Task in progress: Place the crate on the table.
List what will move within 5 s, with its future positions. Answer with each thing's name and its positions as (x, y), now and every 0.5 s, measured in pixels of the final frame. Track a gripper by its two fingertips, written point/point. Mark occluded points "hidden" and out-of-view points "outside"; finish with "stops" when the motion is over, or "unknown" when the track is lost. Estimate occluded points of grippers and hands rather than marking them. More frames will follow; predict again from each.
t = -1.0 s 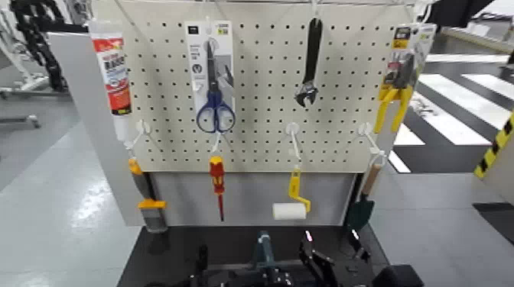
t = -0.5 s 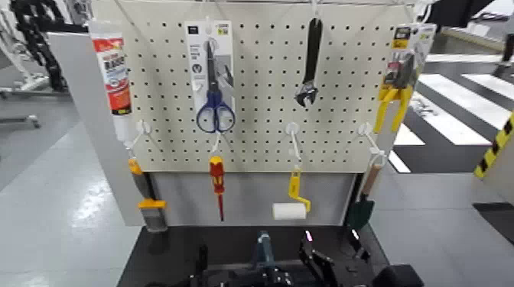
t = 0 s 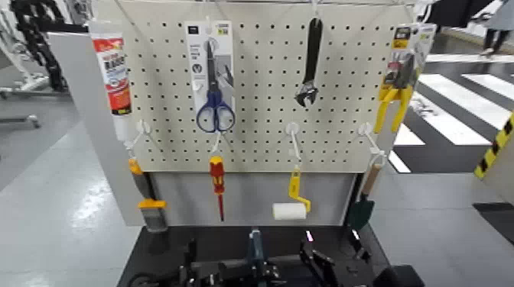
dark blue crate with handle: (257, 277) (252, 273) (246, 268) (245, 265) stops
left gripper: (273, 269)/(271, 277) (267, 261)/(266, 269) (262, 253)/(260, 261) (260, 246)/(258, 254) (261, 242)/(259, 252) (260, 239)/(258, 249) (257, 233)/(255, 248) (243, 221)/(243, 252) (234, 219)/(223, 242) (222, 221)/(189, 236) (199, 233)/(159, 236)

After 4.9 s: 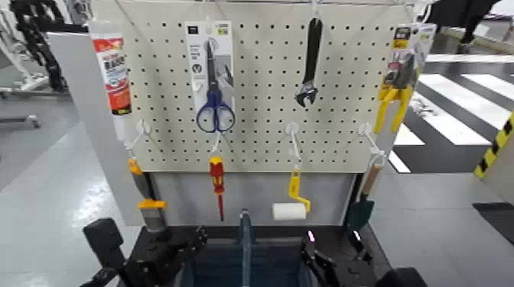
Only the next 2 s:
left gripper: (202, 232)/(164, 236) (186, 240)/(138, 240) (170, 247)/(116, 249) stops
right gripper: (310, 233)/(355, 232) (315, 240)/(361, 239) (318, 247)/(365, 245) (320, 249)/(369, 246) (320, 250)/(369, 246)

